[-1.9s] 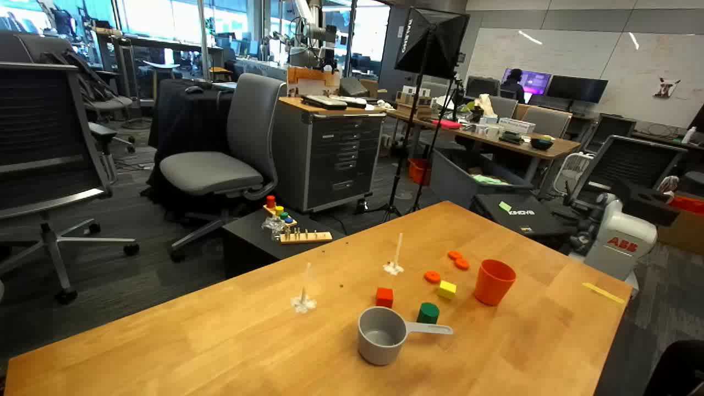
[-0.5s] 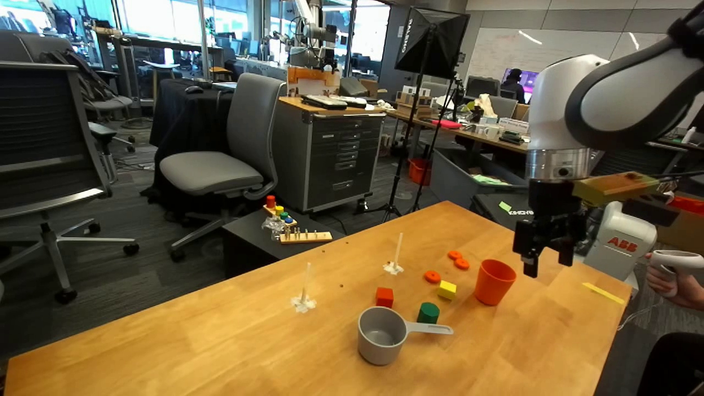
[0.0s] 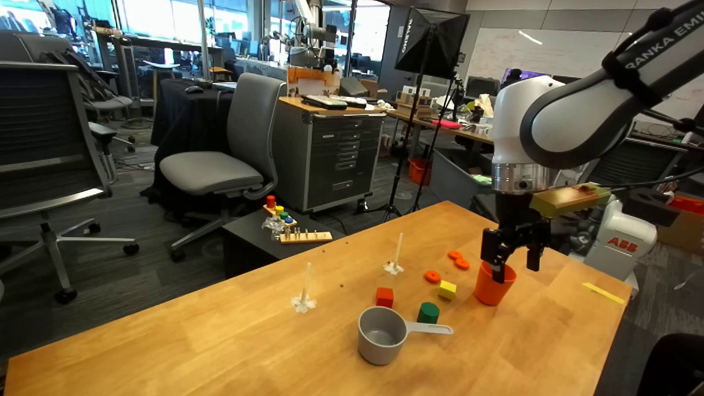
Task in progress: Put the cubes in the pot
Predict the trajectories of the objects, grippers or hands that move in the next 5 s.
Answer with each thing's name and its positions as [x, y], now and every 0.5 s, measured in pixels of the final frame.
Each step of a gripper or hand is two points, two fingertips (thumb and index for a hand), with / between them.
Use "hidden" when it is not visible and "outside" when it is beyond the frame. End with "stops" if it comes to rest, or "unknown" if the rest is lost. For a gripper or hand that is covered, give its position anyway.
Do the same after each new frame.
green cylinder block: [428, 316] [428, 316] [428, 316] [428, 316] [428, 316] [427, 311] [414, 294] [401, 296] [380, 324] [375, 333] [374, 333]
white VR controller: hidden hidden [693, 250] [685, 254] [683, 254] [689, 242] [695, 221] [700, 210] [699, 210] [688, 217] [683, 216]
human hand: outside [702, 234]/[695, 237] [691, 240]/[678, 239] [677, 244]/[662, 243] [676, 244]/[662, 245] [683, 232]/[671, 234] [694, 213]/[681, 219] [701, 206]/[690, 214] [700, 203]/[688, 212] [689, 210]/[670, 211] [683, 210]/[663, 207]
gripper: [532, 269]/[500, 281] [523, 277]/[490, 287] [489, 302]/[456, 315] [463, 309]/[431, 324] [446, 309]/[416, 323] [434, 315]/[420, 322] [425, 297]/[410, 302] [402, 299]/[386, 304] [407, 309]/[382, 318] [405, 314]/[365, 332] [430, 297]/[391, 308]

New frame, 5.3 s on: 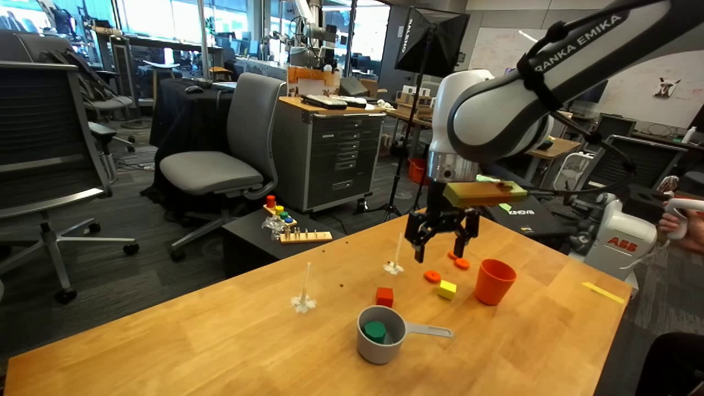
red cube: [384, 298] [384, 298] [384, 298] [384, 298] [384, 298] [384, 298] [384, 298] [384, 298] [372, 279] [342, 268] [328, 275]
human hand: [682, 206]/[664, 204] outside outside outside outside outside [702, 259]/[692, 265] [701, 249]/[690, 257] outside outside outside
gripper: [457, 257]/[421, 262] [455, 257]/[419, 261] [418, 268]/[382, 258] [394, 296]/[358, 277] [403, 282]/[366, 263] [415, 297]/[375, 282] [407, 303]/[368, 289] [391, 307]/[373, 300] [379, 289]/[364, 283] [345, 273]/[329, 266] [327, 289]/[308, 281]

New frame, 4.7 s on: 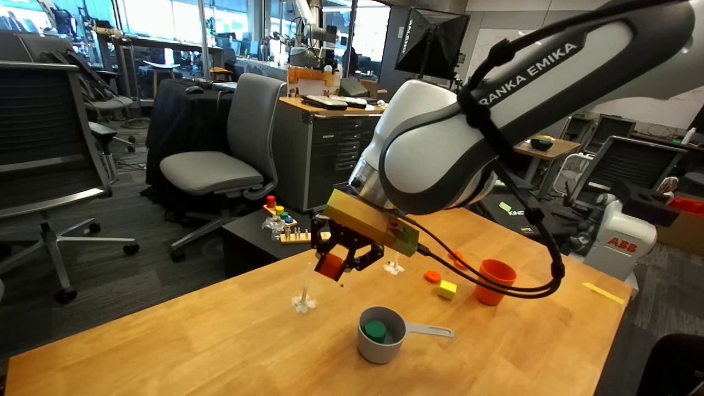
red cube: [330, 266] [327, 280] [347, 282] [385, 287] [401, 295] [398, 316] [386, 339] stops
gripper: [336, 277]/[319, 269] [329, 293]/[310, 285] [350, 292]/[330, 283] [391, 300]/[371, 291] [412, 305]/[394, 296] [407, 319]/[388, 310] [420, 323]/[377, 304] [421, 285]/[378, 262] [446, 245]/[410, 223] [472, 260]/[436, 240] [472, 278]/[435, 259]

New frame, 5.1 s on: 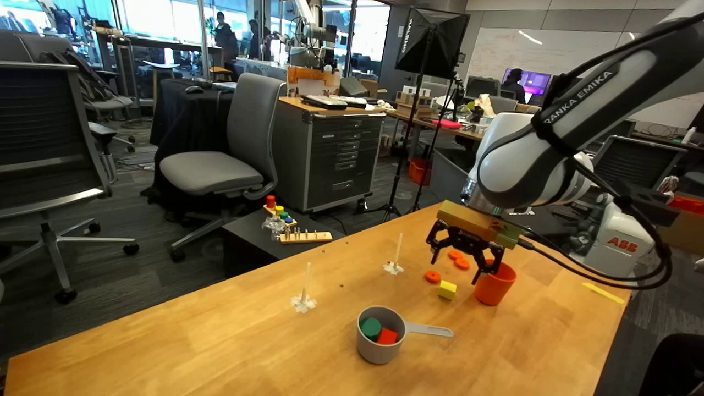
red cube: [386, 339] [386, 339] [386, 339] [386, 339] [386, 339] [386, 339] [385, 338] [381, 336] [377, 334] stops
yellow cube: [447, 290] [447, 290] [447, 290] [442, 289] [421, 283] [393, 274] [372, 277] [369, 308] [365, 339] [366, 353] [368, 349]
gray pot with handle: [386, 334] [386, 334] [386, 334] [386, 334] [386, 334] [386, 334] [385, 334] [380, 332] [375, 330] [370, 330] [368, 330]
gripper: [473, 282]/[435, 264] [473, 293]/[435, 276] [466, 295]/[437, 282] [456, 294]/[441, 287] [420, 284]/[405, 277] [381, 278]/[365, 270] [386, 275]/[370, 267] [389, 288]/[372, 280] [378, 335]/[357, 328] [378, 361]/[356, 354] [380, 355]/[358, 349]

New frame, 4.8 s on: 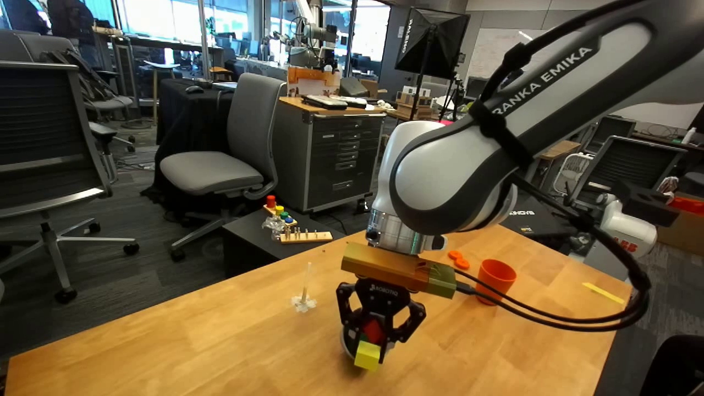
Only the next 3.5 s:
yellow cube: [367, 355] [369, 339] [371, 325] stops
gripper: [379, 358]/[357, 352] [382, 349]/[361, 342] [383, 326]/[363, 319] [388, 318]/[360, 308] [389, 298]/[344, 278] [404, 248]/[356, 230] [452, 194]/[398, 180] [507, 150]/[449, 137]

